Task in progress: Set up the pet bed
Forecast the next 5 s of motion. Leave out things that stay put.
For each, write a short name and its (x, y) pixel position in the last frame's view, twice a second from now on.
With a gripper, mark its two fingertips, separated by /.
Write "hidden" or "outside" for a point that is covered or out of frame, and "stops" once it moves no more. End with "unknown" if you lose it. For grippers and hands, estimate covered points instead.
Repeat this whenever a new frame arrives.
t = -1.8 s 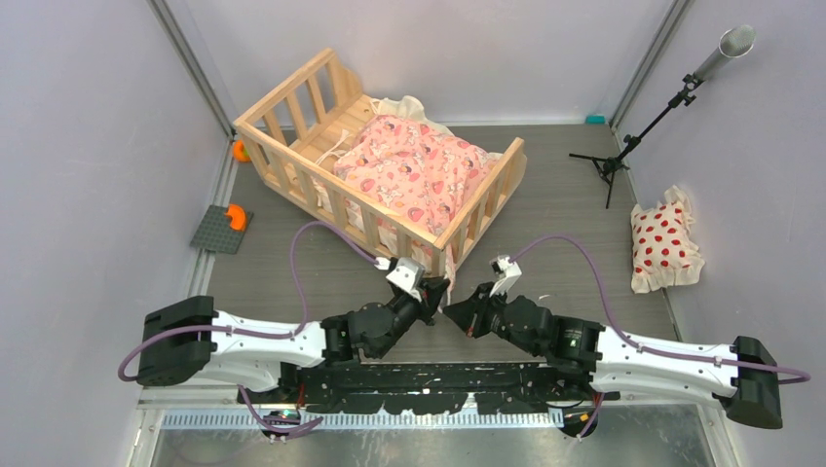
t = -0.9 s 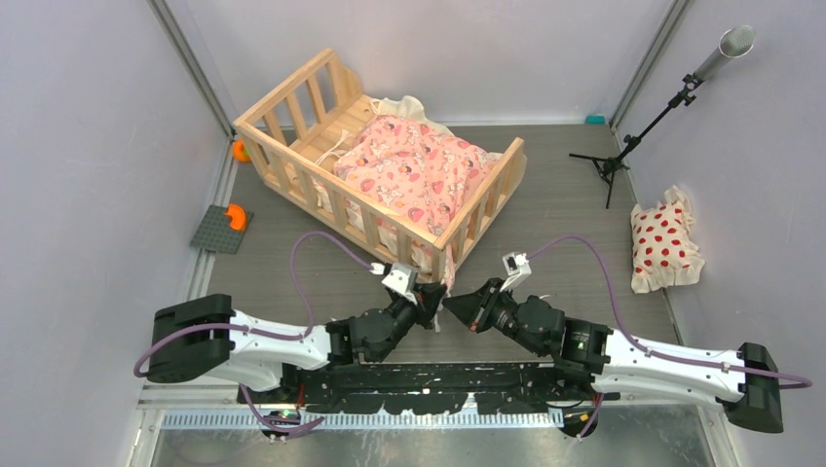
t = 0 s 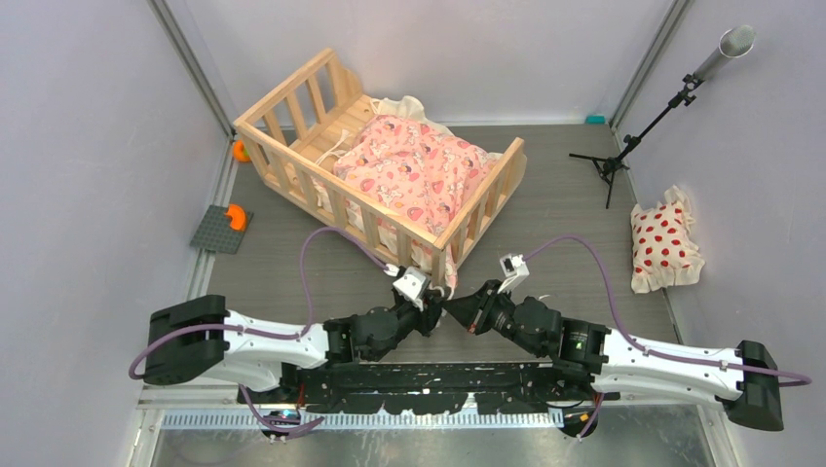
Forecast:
robot's right gripper: (445, 302)/(445, 302) (445, 303)/(446, 303) (446, 304)/(446, 304) (448, 304)/(449, 304) (451, 303)/(451, 303) (452, 302)/(452, 302) (452, 301)/(453, 301) (451, 302)/(451, 302) (450, 303)/(450, 303) (449, 302)/(450, 302) (460, 301)/(468, 299)

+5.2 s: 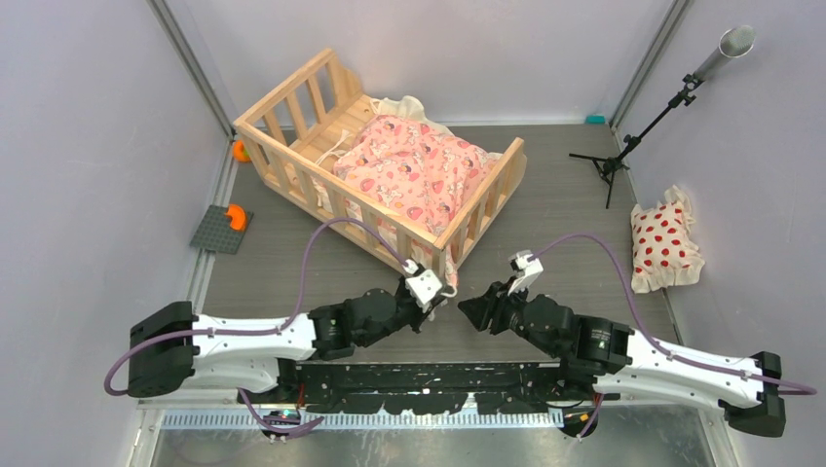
robot's left gripper: (443, 292)/(444, 293) (443, 302)/(444, 303) (442, 303)/(442, 305) (442, 302)/(443, 303) (441, 297)/(449, 312) (433, 294)/(444, 312) (415, 296)/(431, 313) (429, 292)/(448, 308) (433, 289)/(447, 298) (440, 294)/(441, 294) (435, 291)/(437, 291)
robot's right gripper: (459, 305)/(471, 301) (445, 313)/(456, 301) (440, 311)/(451, 298) (436, 309)/(442, 302) (444, 300)/(444, 300) (454, 302)/(454, 302) (454, 297)/(454, 297) (453, 298)/(453, 298) (453, 298)/(453, 298) (460, 301)/(461, 300) (497, 294)/(497, 294)

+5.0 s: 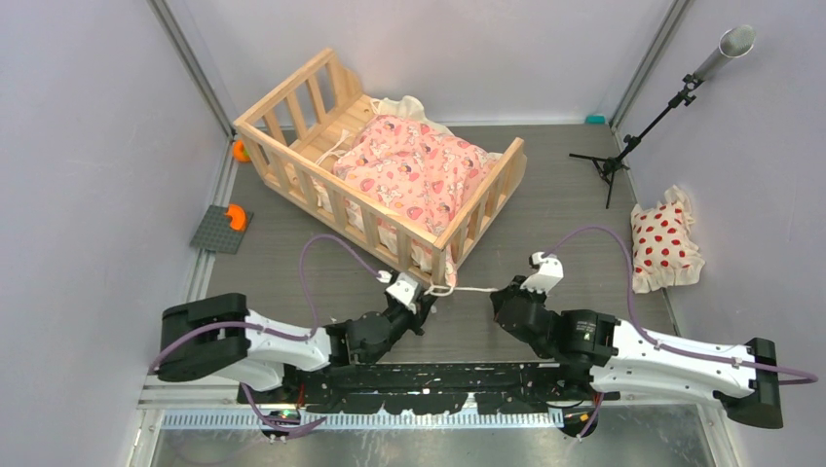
robot's left gripper: (436, 291)/(437, 291) (424, 305)/(425, 305) (412, 298)/(413, 299) (419, 292)/(421, 292) (405, 293)/(419, 303) (371, 273)/(405, 290) (334, 208)/(380, 213) (307, 201)/(352, 193) (309, 190)/(349, 172) (289, 185)/(325, 164) (307, 172)/(326, 162)
robot's right gripper: (494, 295)/(495, 295) (517, 295)/(518, 296) (524, 291)/(524, 291) (535, 285)/(535, 285) (542, 275)/(552, 285) (542, 254)/(557, 261) (521, 224)/(542, 229) (524, 215)/(546, 220) (534, 226)/(556, 230) (516, 223)/(538, 227) (516, 224)/(537, 227)

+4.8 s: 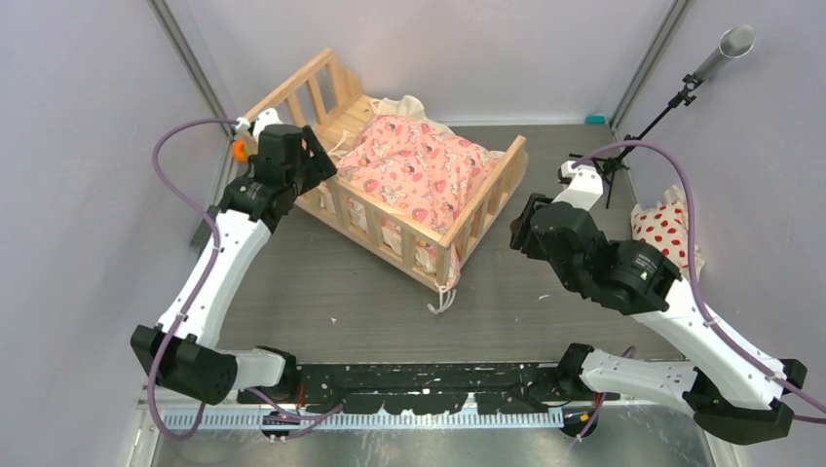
wooden slatted pet bed frame: (381, 174) (386, 185) (393, 191) (401, 180) (401, 179) (401, 179) (401, 179) (401, 179) (402, 179) (407, 175) (414, 170)
pink patterned mattress with ties: (410, 181) (402, 204) (398, 220) (408, 207) (409, 206) (409, 206) (410, 203) (411, 201) (413, 198) (420, 192) (425, 187)
robot's left gripper: (299, 179)/(328, 162) (285, 167)/(289, 163) (303, 146)/(312, 145) (333, 116)/(351, 119) (312, 137)/(347, 145) (318, 172)/(350, 178) (319, 176)/(339, 179) (320, 176)/(337, 179) (321, 177)/(336, 180) (326, 167)/(338, 171) (333, 144)/(347, 149)
robot's right gripper: (514, 224)/(536, 227) (524, 223)/(546, 227) (531, 230)/(553, 233) (516, 232)/(548, 234) (468, 169)/(496, 178) (449, 165)/(469, 173) (457, 161)/(458, 162) (456, 143)/(456, 143) (449, 141)/(462, 142) (500, 145)/(523, 148) (505, 245)/(523, 250)

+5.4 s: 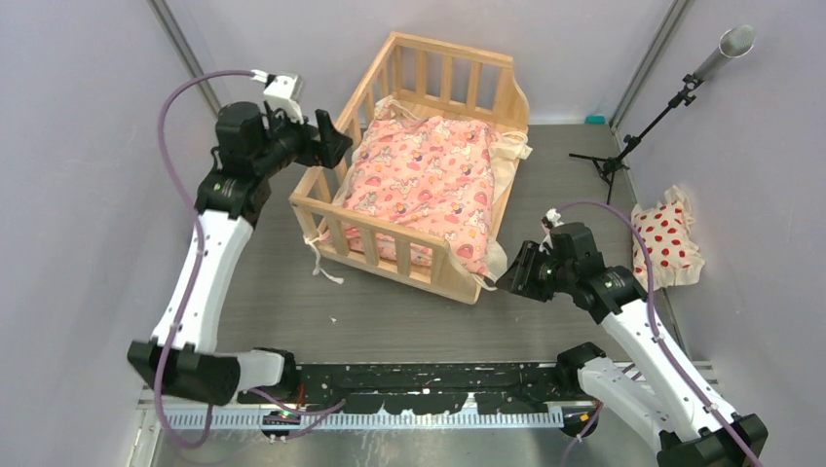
robot's left gripper: (321, 131)/(352, 139) (318, 155)/(349, 165) (360, 163)/(374, 174) (435, 184)/(442, 198) (463, 200)/(469, 213) (457, 198)/(467, 210) (452, 193)/(464, 204) (462, 195)/(463, 196) (473, 211)/(473, 212) (476, 210)/(476, 211) (471, 221)/(472, 222)
robot's right gripper: (497, 284)/(510, 289) (490, 285)/(502, 291) (493, 258)/(493, 258) (489, 200)/(490, 200) (474, 180)/(474, 180) (468, 171)/(468, 171) (466, 170)/(466, 171) (471, 172)/(477, 174) (509, 196)/(523, 197) (478, 231)/(483, 230) (467, 225)/(474, 224)

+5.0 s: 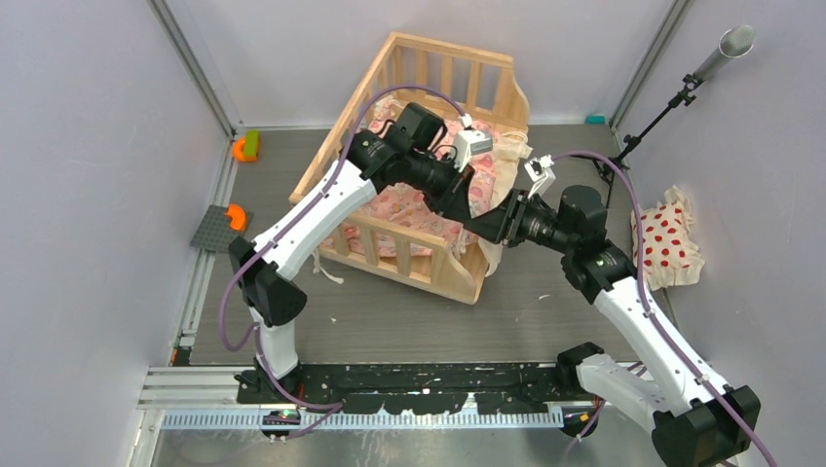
robot's left gripper: (471, 221)/(472, 222) (468, 218)/(469, 218) (471, 215)/(472, 216) (469, 214)/(469, 215) (466, 215)/(467, 215) (462, 213)/(463, 214) (460, 213)/(461, 213) (459, 211)/(459, 211) (456, 212)/(457, 213) (451, 222)/(452, 222) (453, 219)/(453, 219)
robot's right gripper: (466, 224)/(473, 223) (461, 223)/(466, 222) (458, 226)/(463, 226) (458, 227)/(464, 226) (461, 226)/(462, 226) (470, 236)/(470, 236) (493, 256)/(493, 256) (518, 285)/(518, 285) (509, 302)/(510, 302) (497, 253)/(510, 254) (466, 209)/(475, 198)

